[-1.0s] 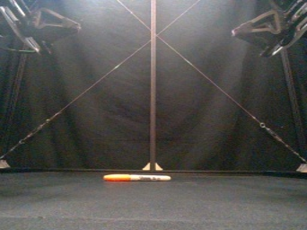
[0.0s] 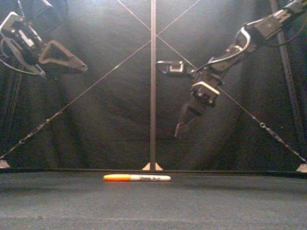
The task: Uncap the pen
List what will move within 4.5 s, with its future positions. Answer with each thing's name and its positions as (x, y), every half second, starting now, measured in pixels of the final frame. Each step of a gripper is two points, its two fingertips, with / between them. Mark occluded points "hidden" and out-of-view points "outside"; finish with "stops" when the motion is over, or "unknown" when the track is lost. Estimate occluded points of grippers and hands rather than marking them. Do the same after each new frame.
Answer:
orange pen cap: (117, 178) (117, 178) (117, 178) (117, 178) (115, 161) (107, 131) (98, 105) (97, 105) (97, 106) (89, 106)
white marker pen: (140, 178) (140, 178) (140, 178) (140, 178) (138, 163) (131, 135) (122, 111) (122, 111) (122, 111) (139, 110)
robot's left gripper: (76, 64)/(76, 64) (73, 71)/(73, 71) (73, 72)/(73, 72) (73, 72)/(73, 72) (75, 74)/(74, 73) (85, 78)/(76, 64) (92, 98)/(85, 87) (96, 108)/(91, 98) (95, 105)/(92, 101) (86, 104)/(83, 100)
robot's right gripper: (175, 122)/(175, 122) (158, 149)/(157, 147) (152, 159)/(151, 156) (154, 166)/(153, 163) (157, 161)/(157, 161) (145, 120)/(145, 120) (140, 103)/(140, 103) (138, 101)/(138, 101) (141, 103)/(140, 104) (155, 103)/(154, 104)

